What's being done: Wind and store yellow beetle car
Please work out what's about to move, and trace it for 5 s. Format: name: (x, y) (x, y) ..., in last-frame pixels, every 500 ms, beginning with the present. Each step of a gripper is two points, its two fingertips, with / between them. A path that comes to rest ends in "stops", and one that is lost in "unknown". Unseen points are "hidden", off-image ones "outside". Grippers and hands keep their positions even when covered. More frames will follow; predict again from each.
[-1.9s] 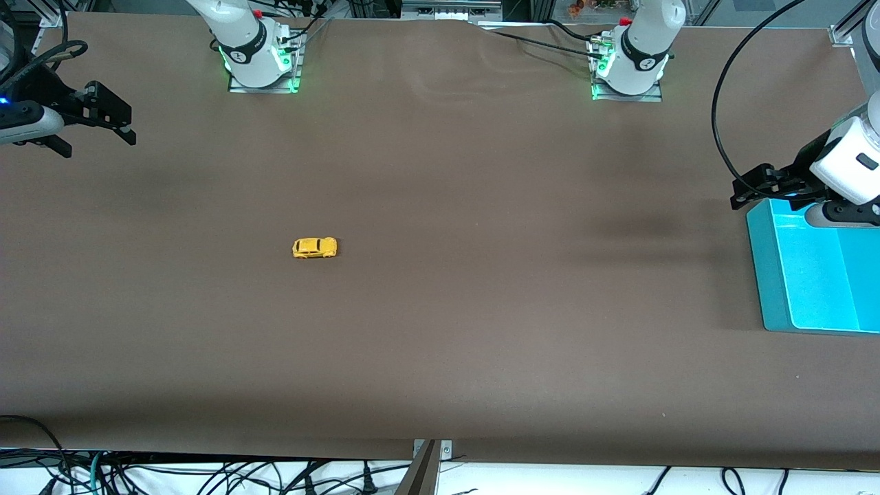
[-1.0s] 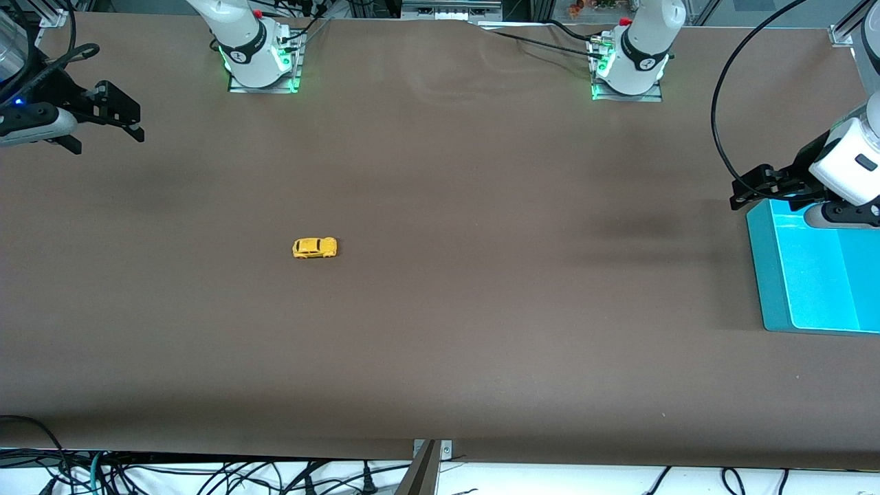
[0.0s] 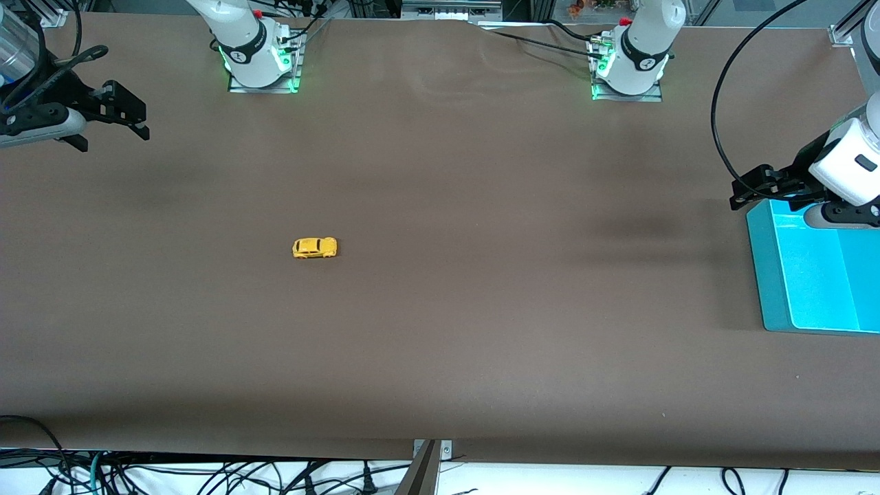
robot's right gripper: (89, 147)/(145, 136) (90, 147)/(146, 136) (97, 149)/(152, 138) (167, 165)/(213, 145) (248, 204)/(276, 173) (282, 246)/(295, 212) (295, 258)/(303, 224) (304, 261)/(310, 229) (312, 261)/(316, 235) (314, 258)/(316, 242) (314, 257)/(316, 243)

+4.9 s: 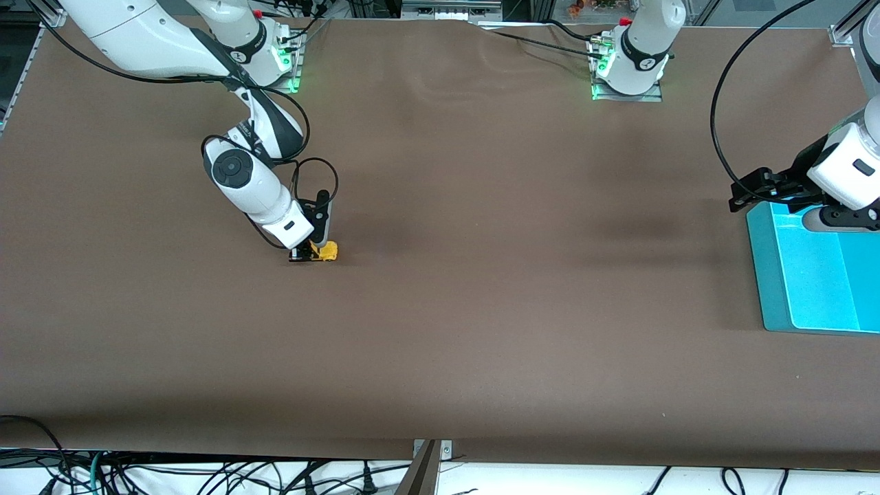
yellow beetle toy car: (315, 250) (313, 250) (302, 248) (292, 246) (282, 243) (275, 230) (269, 222) (256, 223) (237, 224) (214, 224) (184, 223)
robot's right gripper: (314, 257)/(316, 243) (313, 257)/(315, 243) (301, 258)/(303, 244) (290, 256)/(293, 243) (279, 250)/(281, 236) (270, 234)/(272, 220) (266, 229)/(267, 215) (254, 230)/(256, 216) (237, 231)/(237, 217) (211, 232)/(211, 218) (180, 229)/(182, 216)

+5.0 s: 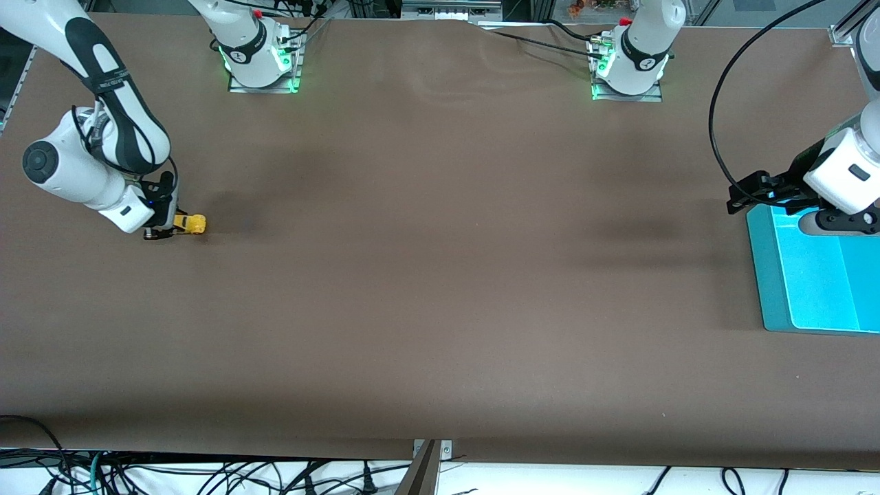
yellow beetle toy car: (184, 223) (183, 221) (252, 215) (340, 207) (491, 190) (630, 175) hidden hidden (690, 168) stops
robot's left gripper: (732, 207)/(784, 208) (717, 206)/(764, 228) (706, 210)/(742, 244) (694, 213)/(724, 249) (687, 217)/(710, 254) (662, 214)/(682, 250) (662, 187)/(673, 224) (674, 177)/(684, 211) (675, 169)/(684, 200) (685, 159)/(691, 190) (683, 153)/(690, 184)
robot's right gripper: (180, 229)/(182, 216) (174, 229)/(176, 213) (186, 242)/(191, 209) (186, 251)/(193, 215) (171, 251)/(184, 214) (167, 251)/(181, 214) (143, 237)/(168, 201) (139, 220)/(173, 189) (129, 201)/(173, 183) (94, 172)/(147, 166) (99, 166)/(151, 160)

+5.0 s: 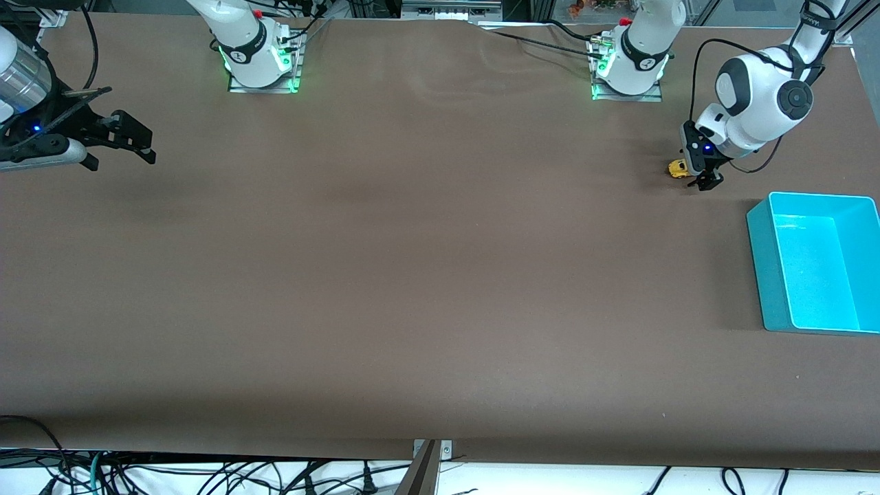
yellow beetle toy car: (690, 168) (690, 168) (690, 168) (696, 170) (718, 179) (757, 193) (789, 215) (809, 236) (814, 246) (810, 251) (805, 256)
robot's left gripper: (683, 153)/(690, 184) (686, 154)/(693, 182) (689, 161)/(693, 176) (694, 162)/(698, 177) (719, 172)/(721, 188) (759, 185)/(761, 203) (795, 207)/(794, 225) (818, 229)/(818, 247) (811, 241)/(811, 259) (805, 247)/(805, 263) (798, 250)/(798, 267)
robot's right gripper: (99, 166)/(151, 160) (94, 174)/(147, 168) (110, 186)/(162, 179) (101, 194)/(153, 187) (102, 199)/(153, 192) (85, 201)/(138, 195) (84, 199)/(138, 193) (88, 200)/(143, 192) stops

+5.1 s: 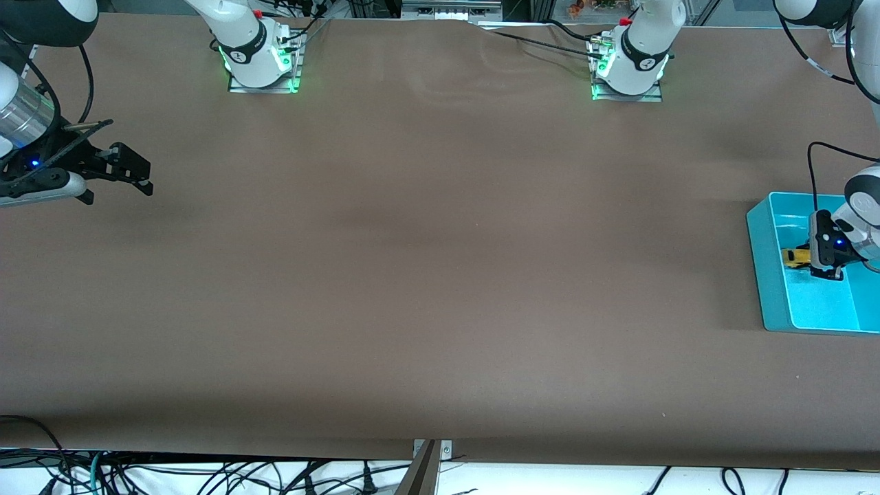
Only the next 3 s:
robot's left gripper: (798, 251)/(798, 267) (810, 245)/(812, 276) (814, 224)/(826, 263) (780, 225)/(811, 265) (742, 217)/(792, 231) (722, 203)/(774, 213) (705, 191)/(756, 197)

